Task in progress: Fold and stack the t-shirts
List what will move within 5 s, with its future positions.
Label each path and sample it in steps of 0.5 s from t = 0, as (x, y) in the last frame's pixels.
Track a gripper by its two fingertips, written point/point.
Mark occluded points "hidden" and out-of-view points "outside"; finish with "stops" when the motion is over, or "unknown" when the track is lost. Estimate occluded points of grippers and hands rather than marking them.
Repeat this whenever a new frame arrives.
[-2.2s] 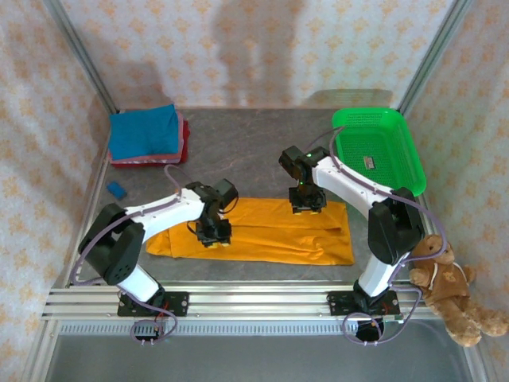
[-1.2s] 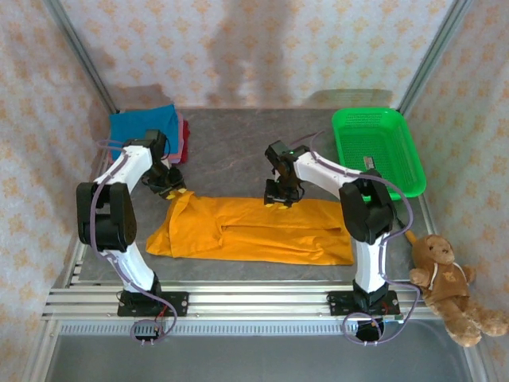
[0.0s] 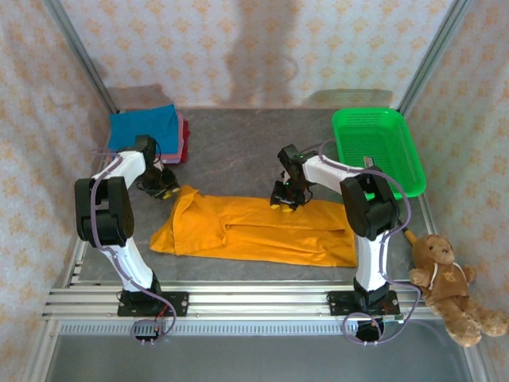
robot's left gripper: (171, 195)/(176, 191) (180, 186)/(187, 181) (178, 186)/(178, 186) (167, 191)/(167, 191) (160, 193)/(160, 193) (160, 196)/(165, 191) (158, 191)/(164, 186) (168, 195)/(168, 195) (154, 188)/(154, 188) (155, 198)/(161, 194) (165, 191)/(175, 186)
robot's right gripper: (274, 208)/(283, 210) (275, 208)/(283, 210) (275, 208)/(283, 210) (277, 209)/(284, 211) (278, 210)/(285, 212) (277, 209)/(284, 212) (277, 209)/(284, 212) (277, 209)/(284, 212) (278, 211)/(285, 213) (278, 210)/(286, 212) (284, 214)/(293, 217)

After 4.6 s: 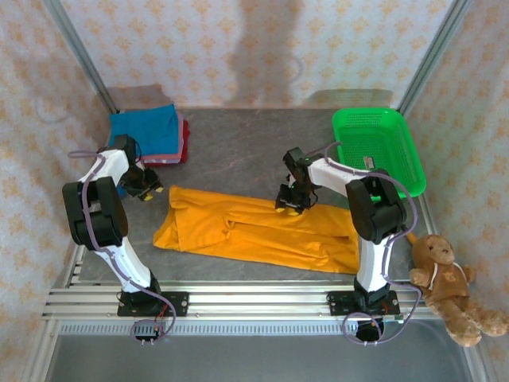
orange t-shirt: (258, 229) (259, 230) (261, 229) (270, 220) (277, 207) (277, 207) (272, 194) (266, 188) (261, 193) (257, 197) (256, 197)
robot's left gripper: (152, 196)/(159, 191) (176, 200)/(186, 194) (202, 224)/(212, 219) (217, 195)/(228, 192) (230, 149)/(241, 147) (223, 188)/(234, 184) (223, 165)/(233, 161) (225, 160)/(235, 156) (219, 159)/(231, 154) (230, 203)/(243, 199) (231, 202)/(243, 200)
robot's right gripper: (280, 211)/(289, 213) (282, 214)/(291, 217) (281, 215)/(291, 218) (287, 212)/(297, 214) (289, 211)/(299, 213) (290, 218)/(300, 220) (291, 218)/(301, 221) (292, 225)/(302, 227) (277, 244)/(287, 246) (277, 239)/(287, 240) (277, 248)/(287, 249)

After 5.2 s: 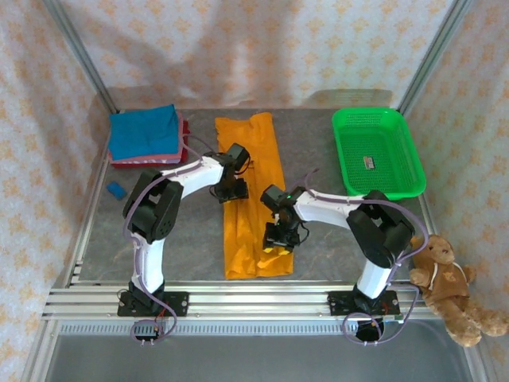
orange t-shirt: (254, 197) (252, 197) (251, 197) (251, 197) (251, 197) (251, 197) (251, 197) (251, 197) (251, 197) (251, 194) (251, 182)
robot's left gripper: (229, 200)/(242, 198) (226, 196)/(240, 194) (211, 252)/(225, 249) (204, 269)/(215, 264) (212, 267)/(222, 261) (213, 268)/(222, 263) (214, 267)/(222, 264) (220, 268)/(227, 265) (223, 268)/(225, 267) (225, 264)/(225, 264) (229, 221)/(229, 220)
robot's right gripper: (269, 251)/(279, 253) (275, 246)/(285, 248) (288, 263)/(298, 266) (281, 261)/(290, 264) (282, 266)/(292, 269) (281, 267)/(290, 270) (283, 267)/(289, 269) (286, 267)/(287, 267) (286, 267)/(286, 267) (284, 259)/(284, 259) (280, 216)/(280, 216)

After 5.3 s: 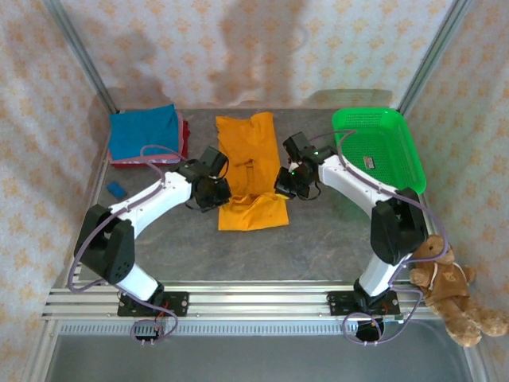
orange t-shirt: (251, 174) (250, 169) (250, 165) (250, 164) (250, 164) (250, 164) (250, 164) (250, 164) (250, 165) (252, 170) (257, 185)
robot's left gripper: (224, 202)/(224, 202) (223, 178)/(223, 178) (220, 172)/(220, 171) (214, 164)/(220, 159) (220, 178)/(228, 172) (227, 183)/(234, 176) (228, 174)/(234, 167) (213, 146)/(218, 139) (232, 190)/(240, 184) (229, 199)/(236, 194) (232, 216)/(241, 212)
robot's right gripper: (279, 195)/(279, 195) (281, 176)/(281, 176) (277, 161)/(277, 161) (278, 156)/(286, 160) (275, 166)/(283, 172) (266, 158)/(273, 166) (266, 153)/(273, 161) (266, 152)/(276, 162) (263, 185)/(274, 193) (265, 197)/(276, 205) (268, 216)/(280, 223)

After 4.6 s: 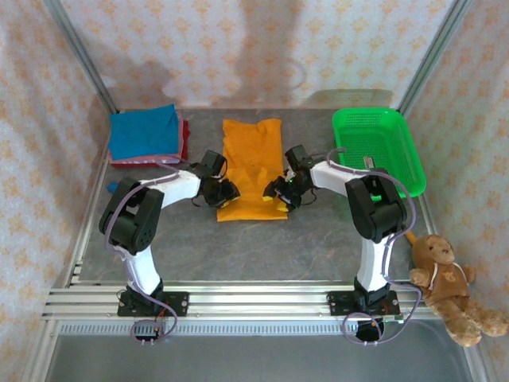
orange t-shirt: (252, 171) (258, 189) (259, 199) (261, 209) (262, 216) (262, 216) (262, 216) (262, 216) (262, 216) (266, 220) (271, 226)
robot's left gripper: (229, 202)/(236, 197) (234, 221)/(242, 217) (243, 242)/(253, 238) (230, 249)/(242, 244) (215, 261)/(226, 255) (215, 269)/(226, 264) (220, 269)/(230, 264) (224, 271)/(232, 267) (232, 271)/(233, 271) (240, 270)/(240, 270) (246, 272)/(246, 272)
robot's right gripper: (266, 200)/(277, 208) (270, 221)/(283, 228) (286, 240)/(299, 247) (300, 249)/(313, 256) (303, 263)/(314, 270) (301, 266)/(308, 272) (300, 264)/(304, 267) (301, 265)/(302, 266) (302, 266)/(302, 266) (307, 269)/(307, 269) (313, 270)/(313, 270)

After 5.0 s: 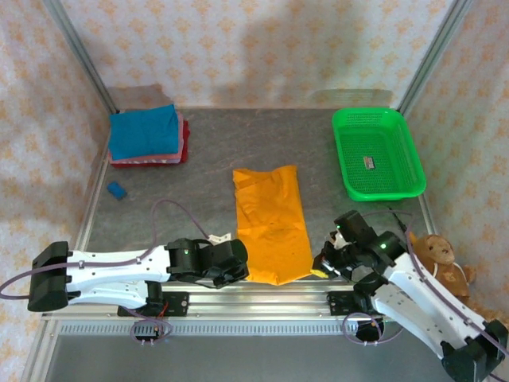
orange t-shirt: (271, 226) (273, 222) (272, 211) (272, 208) (273, 204) (270, 188) (267, 182) (267, 188) (266, 194) stops
robot's left gripper: (246, 272)/(246, 272) (247, 246)/(247, 246) (241, 216)/(241, 216) (244, 192)/(244, 192) (241, 180)/(242, 180) (234, 168)/(235, 168) (221, 166)/(223, 164) (217, 156)/(224, 150) (238, 194)/(248, 189) (243, 209)/(254, 205) (243, 208)/(254, 205)
robot's right gripper: (313, 270)/(313, 270) (315, 252)/(315, 252) (309, 226)/(309, 226) (310, 196)/(310, 196) (304, 176)/(304, 176) (289, 151)/(289, 151) (278, 147)/(290, 154) (278, 168)/(291, 175) (274, 211)/(288, 218) (282, 176)/(297, 184) (280, 170)/(293, 178)

